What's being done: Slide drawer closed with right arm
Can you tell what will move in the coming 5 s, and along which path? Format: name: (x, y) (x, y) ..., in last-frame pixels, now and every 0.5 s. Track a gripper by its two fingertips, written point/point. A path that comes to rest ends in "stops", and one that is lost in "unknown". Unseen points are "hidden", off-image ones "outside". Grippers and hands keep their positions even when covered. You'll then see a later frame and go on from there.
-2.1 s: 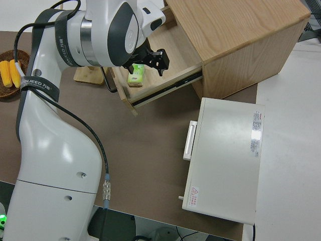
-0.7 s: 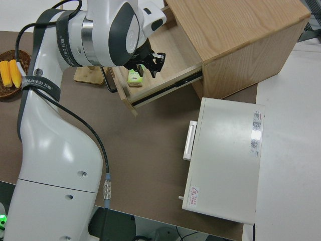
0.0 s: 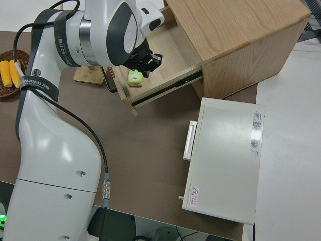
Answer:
wooden drawer with black handle: (150, 61) (150, 61) (150, 61) (150, 61) (150, 61) (150, 61) (150, 61) (150, 61) (155, 59) (162, 56) (172, 51)
small green carton: (136, 75) (136, 75) (136, 75) (136, 75) (136, 75) (136, 75) (136, 75) (136, 75) (142, 72) (154, 67) (171, 58)
black robot gripper: (145, 77)/(147, 77) (121, 80)/(123, 80) (96, 84)/(98, 83) (75, 86)/(77, 85) (65, 85)/(68, 83) (74, 86)/(76, 85) (85, 88)/(87, 87) (96, 90)/(99, 88) (107, 85)/(109, 84) (121, 80)/(124, 78) (140, 74)/(143, 73)

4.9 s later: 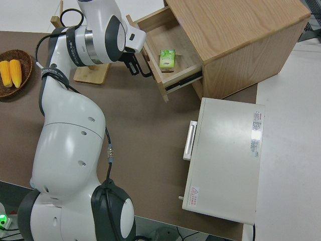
wooden drawer with black handle: (170, 52) (178, 49) (182, 46) (183, 45) stops
small green carton: (167, 60) (181, 54) (190, 50) hidden hidden hidden hidden hidden hidden hidden hidden
black robot gripper: (135, 75)/(138, 73) (154, 73)/(156, 71) (167, 72)/(169, 70) (172, 72)/(174, 70) (177, 72)/(180, 70) (165, 71)/(167, 69) (132, 70)/(135, 68) (107, 73)/(109, 72) (99, 81)/(104, 81) (105, 82)/(122, 82) (112, 82)/(139, 83)

